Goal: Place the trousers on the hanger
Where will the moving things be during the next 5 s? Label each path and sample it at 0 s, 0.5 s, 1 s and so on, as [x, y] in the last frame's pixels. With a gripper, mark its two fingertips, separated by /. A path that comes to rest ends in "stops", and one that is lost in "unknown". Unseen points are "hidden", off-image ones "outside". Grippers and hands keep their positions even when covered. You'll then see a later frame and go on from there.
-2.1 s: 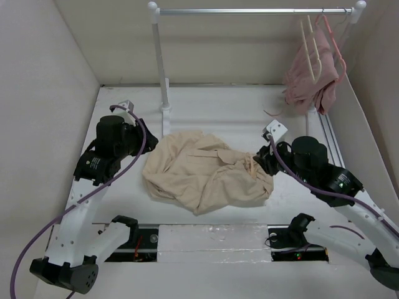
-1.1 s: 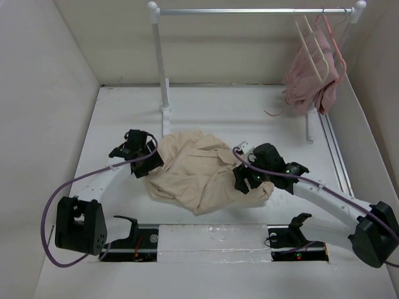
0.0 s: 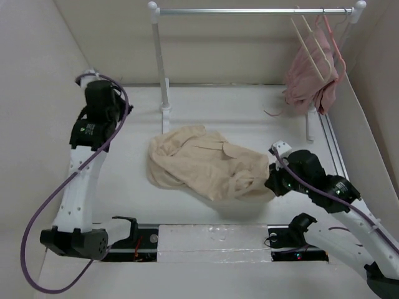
beige trousers: [209, 165] [218, 174] [218, 175] [212, 159] [192, 101] [203, 160] [213, 146] [214, 143] [203, 149] stops
robot's left gripper: [126, 104]/[128, 103] [146, 159]/[160, 151] [156, 153]/[171, 146] [162, 118]/[164, 117] [97, 70]/[99, 68] [120, 123]/[121, 121] [96, 99]/[98, 97] [77, 72]/[79, 71] [114, 85]/[129, 75] [194, 163]/[196, 163] [196, 206]/[203, 206]
robot's right gripper: [266, 183]/[266, 183] [266, 177]/[287, 170] [246, 189]/[263, 180] [244, 147]/[244, 147] [269, 105]/[269, 105] [276, 165]/[276, 165] [308, 147]/[308, 147] [293, 120]/[293, 120] [262, 104]/[280, 102] [272, 161]/[283, 160] [264, 171]/[276, 172]

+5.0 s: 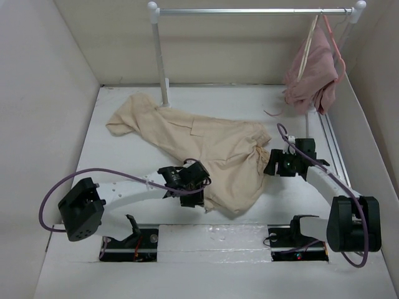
beige trousers: [203, 151] [203, 151] [203, 151] [204, 151] [205, 147] [218, 148] [213, 148] [214, 154] [212, 158] stops
robot's left gripper: [195, 205]/[203, 205] [201, 210]/[211, 211] [203, 206]/[214, 206] [199, 200]/[201, 200] [148, 153]/[150, 152] [135, 150]/[138, 149] [105, 144]/[107, 142] [119, 169]/[122, 168] [118, 147]/[128, 145] [125, 131]/[133, 123] [115, 143]/[118, 133]
robot's right gripper: [264, 171]/[276, 172] [268, 168]/[271, 169] [267, 166]/[272, 166] [273, 164]/[273, 164] [305, 145]/[305, 145] [321, 145]/[324, 147] [294, 136]/[301, 138] [281, 153]/[290, 153] [282, 156]/[287, 155] [272, 159]/[272, 159] [264, 166]/[264, 166]

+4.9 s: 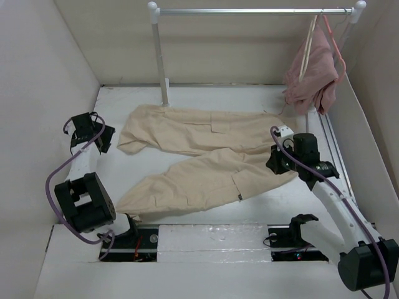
robot's left gripper: [109, 143]/[113, 132] [120, 145]/[122, 137] [122, 146]/[124, 138] [120, 139]/[120, 138] [127, 77]/[128, 76] [118, 154]/[122, 147] [101, 139]/[110, 122] [118, 153]/[119, 150] [109, 115]/[110, 113] [100, 156]/[114, 141] [96, 160]/[105, 143]
robot's right gripper: [266, 164]/[266, 164] [260, 171]/[260, 171] [260, 171]/[260, 171] [259, 171]/[259, 171] [258, 169]/[258, 169] [259, 168]/[260, 168] [262, 162]/[265, 160] [260, 164]/[262, 163] [259, 166]/[261, 165] [260, 163]/[263, 162] [258, 162]/[261, 161]

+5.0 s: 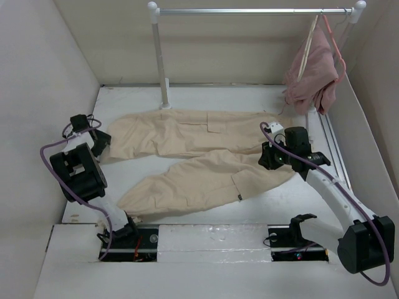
beige trousers: [209, 160] [211, 160] [211, 160] [211, 160] [209, 160] [207, 159] [206, 159] [206, 159] [210, 161] [218, 165] [218, 165]
robot's left gripper: [99, 160]/[108, 144] [104, 125]/[106, 124] [107, 164]/[123, 152] [117, 153]/[125, 142] [114, 138]/[115, 136] [79, 119]/[90, 107] [149, 118]/[162, 112] [206, 153]/[220, 154] [188, 146]/[203, 145] [155, 144]/[169, 136] [133, 166]/[144, 155]
robot's right gripper: [258, 162]/[261, 161] [257, 163]/[259, 162] [257, 165]/[259, 164] [256, 165]/[258, 164] [257, 165]/[259, 164] [260, 163]/[270, 159] [287, 144]/[298, 146] [301, 155]/[314, 165] [317, 163]/[317, 163] [317, 160]/[332, 172] [235, 166]/[242, 160]

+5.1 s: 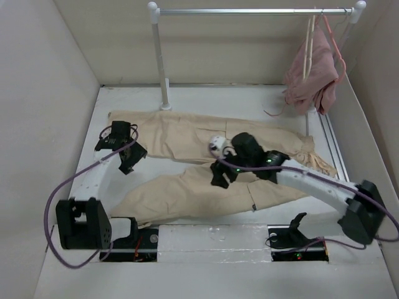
beige trousers: [218, 165] [218, 165] [218, 165] [222, 158] [224, 157] [224, 157] [224, 157] [224, 157] [223, 157] [219, 158] [217, 158]
robot's left gripper: [132, 168]/[143, 157] [108, 125]/[119, 111] [115, 136]/[127, 124] [113, 128]/[127, 117] [138, 158]/[150, 149] [157, 144]/[164, 133] [162, 136]/[164, 130] [158, 139]/[162, 130] [157, 132]/[158, 131] [130, 149]/[131, 148] [133, 175]/[137, 169]
robot's right gripper: [210, 183]/[216, 171] [159, 177]/[163, 165] [158, 183]/[158, 183] [182, 130]/[182, 130] [196, 162]/[204, 154] [195, 167]/[204, 154] [198, 173]/[207, 160] [208, 169]/[218, 157] [212, 168]/[222, 156] [213, 172]/[223, 160] [216, 173]/[226, 161]

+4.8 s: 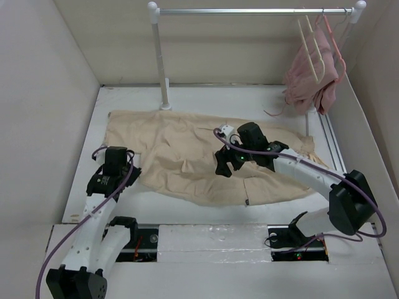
beige trousers: [218, 158] [216, 158] [216, 158] [216, 158] [216, 158] [216, 158] [215, 154] [214, 156] [214, 157] [211, 150] [208, 145]
robot's left gripper: [136, 174]/[138, 171] [125, 172]/[135, 159] [109, 186]/[112, 172] [115, 195]/[117, 175] [122, 192]/[122, 174] [123, 188]/[122, 181] [106, 152]/[107, 151] [111, 136]/[112, 134] [109, 140]/[110, 139] [104, 141]/[106, 139] [72, 128]/[73, 126]
robot's right gripper: [215, 172]/[225, 161] [217, 172]/[227, 159] [216, 175]/[226, 162] [214, 178]/[222, 165] [213, 177]/[221, 164] [217, 174]/[224, 161] [249, 155]/[249, 155] [296, 164]/[315, 168] [296, 187]/[306, 193] [302, 188]/[302, 188] [317, 143]/[317, 143]

